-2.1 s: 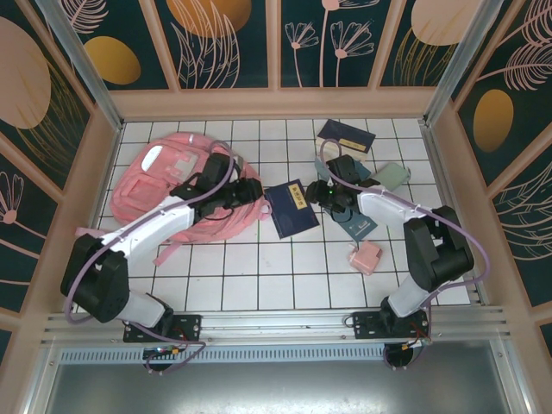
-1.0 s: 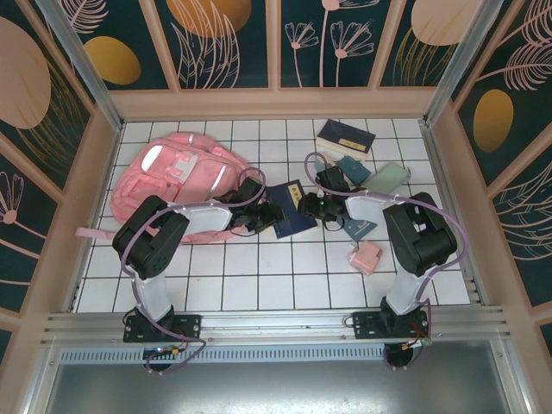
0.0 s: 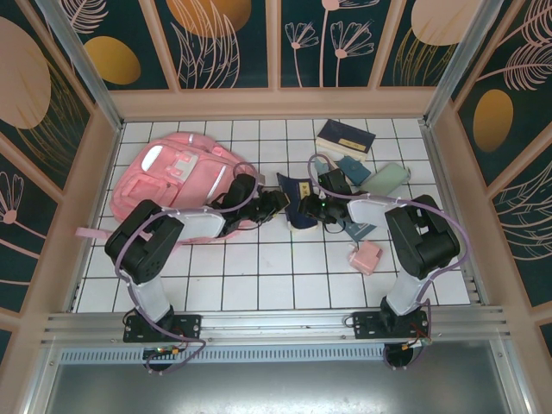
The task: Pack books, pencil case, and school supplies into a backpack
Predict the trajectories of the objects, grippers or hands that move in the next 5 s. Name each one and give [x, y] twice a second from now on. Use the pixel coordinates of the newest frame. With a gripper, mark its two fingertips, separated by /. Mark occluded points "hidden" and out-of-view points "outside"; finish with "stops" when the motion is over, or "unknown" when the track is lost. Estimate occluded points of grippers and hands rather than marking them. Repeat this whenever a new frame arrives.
pink backpack: [186, 188] [186, 188] [186, 188] [186, 188] [186, 188] [186, 188] [186, 188] [186, 188] [193, 187] [203, 185] [212, 183]
thin navy book with yellow label: [297, 202] [300, 191] [302, 180] [306, 177] [310, 181] [312, 184] [314, 187] [311, 189] [302, 187] [291, 185] [260, 179]
robot's left gripper: [286, 206]/[291, 201] [285, 215]/[287, 214] [294, 195]/[296, 194] [302, 185]/[303, 184] [296, 192]/[300, 189] [243, 180]/[259, 176] [219, 190]/[235, 192] [225, 197]/[225, 197] [232, 183]/[232, 183] [229, 162]/[229, 162] [225, 156]/[225, 156]
robot's right gripper: [301, 210]/[312, 213] [299, 212]/[310, 215] [309, 195]/[320, 205] [313, 174]/[315, 183] [318, 179]/[319, 181] [324, 182]/[325, 183] [323, 188]/[324, 189] [320, 188]/[321, 189] [317, 188]/[318, 189] [312, 187]/[313, 188] [268, 179]/[269, 181]

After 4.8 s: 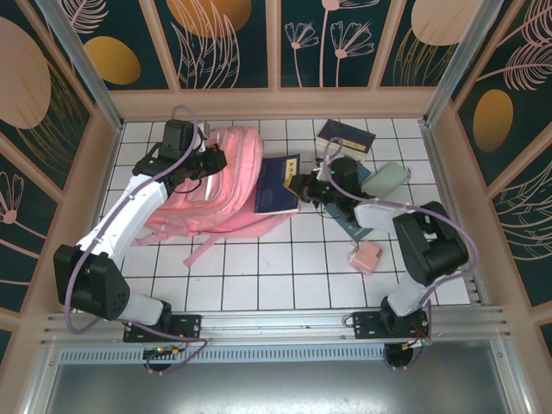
pink backpack: [209, 185] [215, 182] [216, 181] [217, 180] [217, 180] [215, 182] [210, 184] [207, 186] [205, 186] [204, 187] [192, 187]
thin navy book with yellow label: [278, 185] [241, 173] hidden hidden hidden hidden hidden hidden hidden hidden hidden
thick navy book with yellow label: [346, 140] [346, 140] [346, 140] [346, 140] [346, 140] [346, 140] [346, 140] [346, 140] [346, 140] [346, 140] [313, 147]
robot's left gripper: [225, 158]/[225, 158] [217, 151]/[217, 150] [217, 149]/[217, 149] [217, 149]/[217, 149] [217, 149]/[217, 149] [216, 149]/[216, 149] [216, 152]/[216, 152] [217, 168]/[217, 167] [219, 170]/[219, 170] stops
robot's right gripper: [286, 183]/[287, 184] [244, 169]/[245, 171] [212, 170]/[213, 171] [207, 173]/[215, 178] [219, 182]/[220, 182] [208, 182]/[216, 186] [240, 171]/[256, 177] [312, 159]/[328, 168] [348, 136]/[358, 143] [346, 136]/[351, 140] [316, 139]/[321, 143]

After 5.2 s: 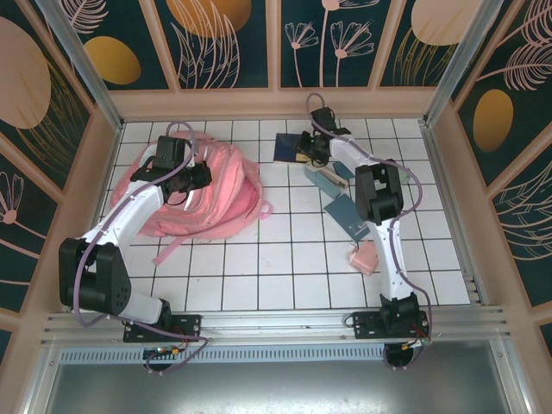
pink backpack: [188, 187] [181, 188] [181, 188] [181, 187] [180, 189] stops
thick navy book with yellow label: [300, 150] [286, 166] [285, 166] [285, 163] [288, 164] [285, 180] [283, 184] [283, 185] [282, 183] [281, 171] [287, 158]
light blue and beige stapler: [326, 179] [316, 187] [317, 187] [322, 185] [326, 180] stops
robot's left gripper: [207, 174]/[209, 174] [202, 170]/[212, 167] [239, 144]/[246, 141] [264, 144]/[270, 142] [276, 171]/[278, 171] [294, 199]/[295, 198] [272, 178]/[279, 175] [264, 188]/[274, 184] [270, 187]/[277, 182] [283, 180]/[284, 178] [287, 163]/[289, 161]
robot's right gripper: [298, 148]/[304, 151] [286, 167]/[294, 168] [271, 179]/[281, 180] [290, 188]/[299, 191] [295, 184]/[306, 189] [298, 183]/[307, 189] [299, 185]/[305, 189] [299, 186]/[303, 189] [298, 185]/[302, 188] [293, 183]/[302, 187] [303, 161]/[312, 171]

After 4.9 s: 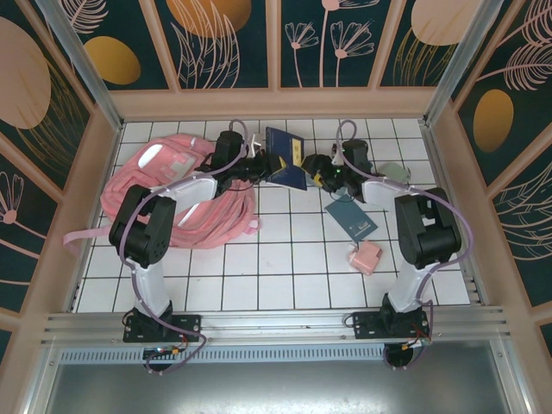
pink backpack: [178, 191] [178, 191] [178, 191] [178, 191] [178, 191] [189, 189] [206, 185] [214, 180] [216, 176] stops
thick navy book with yellow label: [285, 159] [292, 154] [291, 159] [289, 165] [286, 168] [283, 170] [279, 171] [260, 172] [236, 177] hidden hidden
robot's left gripper: [286, 166]/[287, 164] [290, 161]/[291, 160] [275, 162]/[283, 158] [223, 180]/[238, 180] [215, 201]/[224, 204] [227, 185]/[228, 185] [231, 159]/[231, 159] [224, 145]/[224, 145] [226, 143]/[226, 143] [225, 143]/[225, 143] [220, 141]/[220, 141]
robot's right gripper: [302, 165]/[312, 175] [304, 153]/[306, 159] [305, 157]/[306, 158] [304, 162]/[305, 163] [301, 164]/[301, 165] [298, 165]/[299, 166] [293, 169]/[294, 169] [279, 166]/[279, 167] [226, 170]/[227, 171] [203, 171]/[209, 175] [219, 167]/[232, 175]

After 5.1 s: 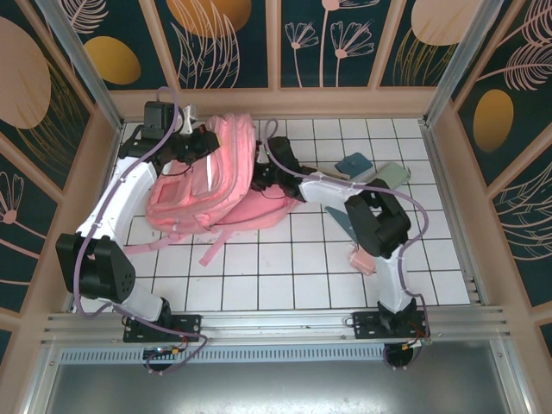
pink backpack: [217, 175] [215, 177] [203, 188] [200, 189] stops
teal notebook: [351, 217] [351, 217] [351, 217] [346, 218] [319, 215] [313, 215] [313, 215] [314, 215] [317, 215] [321, 215] [322, 212]
robot's left gripper: [220, 142]/[220, 142] [221, 146]/[221, 146] [219, 171]/[220, 171] [217, 172]/[225, 169] [233, 179]/[241, 175] [286, 190]/[295, 188] [292, 204]/[303, 204] [298, 208]/[308, 209] [301, 203]/[309, 201] [305, 202]/[312, 199] [318, 211]/[324, 208]
robot's right gripper: [225, 167]/[238, 175] [252, 178]/[265, 186] [308, 174]/[324, 184] [332, 203]/[349, 213] [296, 202]/[313, 209] [321, 206]/[337, 216] [323, 222]/[337, 231] [326, 225]/[336, 232] [327, 224]/[337, 232] [329, 224]/[339, 232] [328, 219]/[338, 226]

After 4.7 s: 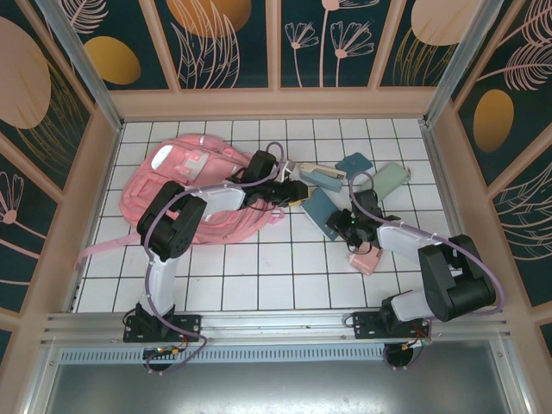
pink backpack: [198, 190] [198, 190] [198, 190] [198, 190] [198, 190] [198, 190] [198, 190] [198, 190] [204, 188] [211, 184] [212, 181]
teal notebook: [323, 214] [321, 210] [319, 205] [317, 187] [319, 177] [321, 181] [323, 191] [315, 198] [301, 196] [268, 182] hidden
robot's left gripper: [308, 200]/[315, 196] [318, 212]/[323, 209] [314, 211]/[317, 210] [308, 186]/[310, 184] [312, 180]/[313, 178] [301, 185]/[307, 181] [248, 183]/[261, 184] [238, 198]/[240, 199] [239, 174]/[239, 174] [223, 153]/[223, 153] [221, 149]/[221, 149]
robot's right gripper: [330, 224]/[340, 231] [328, 218]/[338, 226] [328, 217]/[342, 227] [335, 180]/[343, 194] [329, 176]/[331, 188] [334, 180]/[334, 182] [334, 190]/[335, 192] [326, 195]/[327, 197] [311, 192]/[311, 194] [277, 178]/[278, 180] [226, 162]/[227, 164]

